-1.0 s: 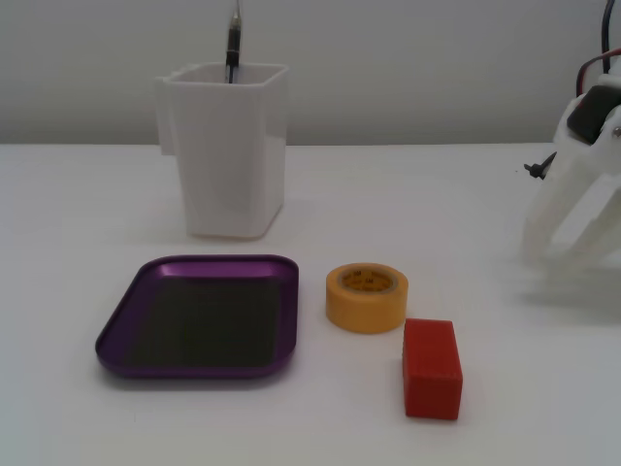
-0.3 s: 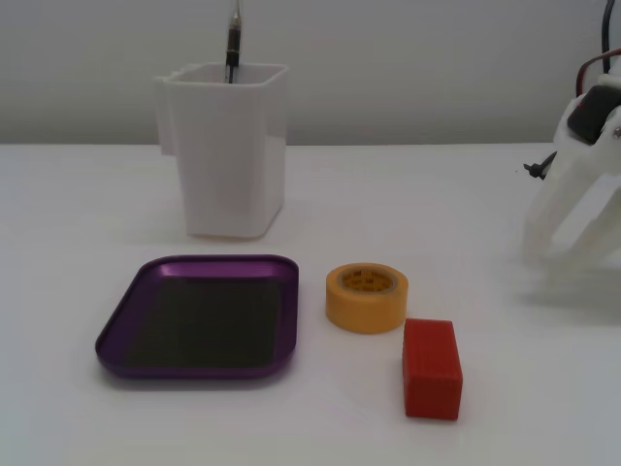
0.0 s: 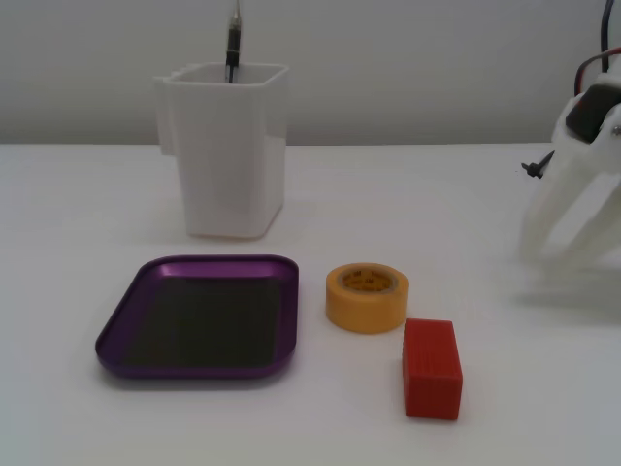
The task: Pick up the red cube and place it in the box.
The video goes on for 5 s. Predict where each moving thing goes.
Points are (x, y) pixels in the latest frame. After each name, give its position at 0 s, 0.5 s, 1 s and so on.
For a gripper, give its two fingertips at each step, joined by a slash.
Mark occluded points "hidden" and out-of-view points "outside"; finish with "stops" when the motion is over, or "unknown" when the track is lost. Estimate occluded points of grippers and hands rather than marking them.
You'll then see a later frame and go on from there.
red cube: (432, 369) (432, 369) (432, 369) (432, 369) (432, 369) (415, 357) (331, 295) (247, 233) (214, 219) (215, 236) (228, 258)
gripper: (543, 265)/(535, 259) (495, 137)/(482, 120) (470, 138)/(415, 117) (496, 291)/(403, 280) (502, 387)/(393, 375) (498, 412)/(475, 409) (444, 307)/(425, 304) (214, 141)/(199, 128) (205, 274)/(191, 268) (208, 269)/(194, 262) (247, 272)/(235, 267)

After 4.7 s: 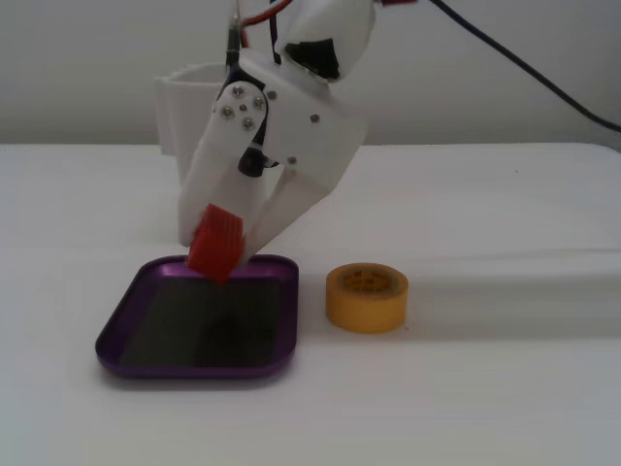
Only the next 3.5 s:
red cube: (215, 244) (237, 267) (249, 281) stops
gripper: (220, 264)/(207, 258) (257, 278)/(239, 272) (267, 220)/(218, 206) (417, 4)/outside (500, 96)/(459, 65) (521, 236)/(485, 211) (539, 291)/(502, 271) (541, 290)/(529, 283)

